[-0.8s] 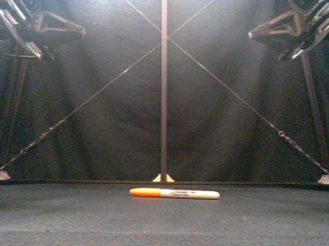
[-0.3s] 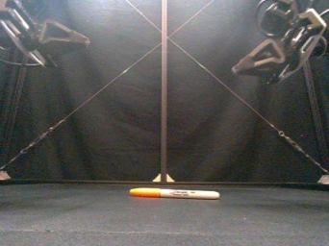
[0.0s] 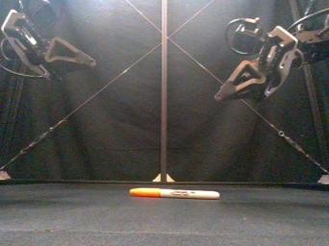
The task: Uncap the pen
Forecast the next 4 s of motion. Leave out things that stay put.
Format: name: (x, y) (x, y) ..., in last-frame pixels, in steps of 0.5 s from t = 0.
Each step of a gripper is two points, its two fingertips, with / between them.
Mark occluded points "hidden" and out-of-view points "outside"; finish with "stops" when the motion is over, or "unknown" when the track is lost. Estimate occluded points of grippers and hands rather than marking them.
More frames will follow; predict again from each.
white marker pen with orange cap: (175, 194) (175, 194) (175, 194) (174, 191) (171, 177) (151, 120) (146, 113) (144, 109) (145, 103)
robot's left gripper: (84, 61)/(84, 61) (86, 66)/(83, 61) (89, 73)/(79, 57) (89, 73)/(79, 57) (97, 82)/(88, 67) (112, 94)/(105, 80) (119, 100)/(114, 87) (119, 102)/(116, 90) (119, 100)/(117, 92)
robot's right gripper: (217, 90)/(217, 90) (198, 130)/(197, 142) (195, 157)/(194, 164) (193, 175)/(192, 179) (192, 174)/(191, 175) (169, 111)/(169, 114) (163, 104)/(163, 108) (161, 101)/(161, 104) (162, 94)/(162, 97)

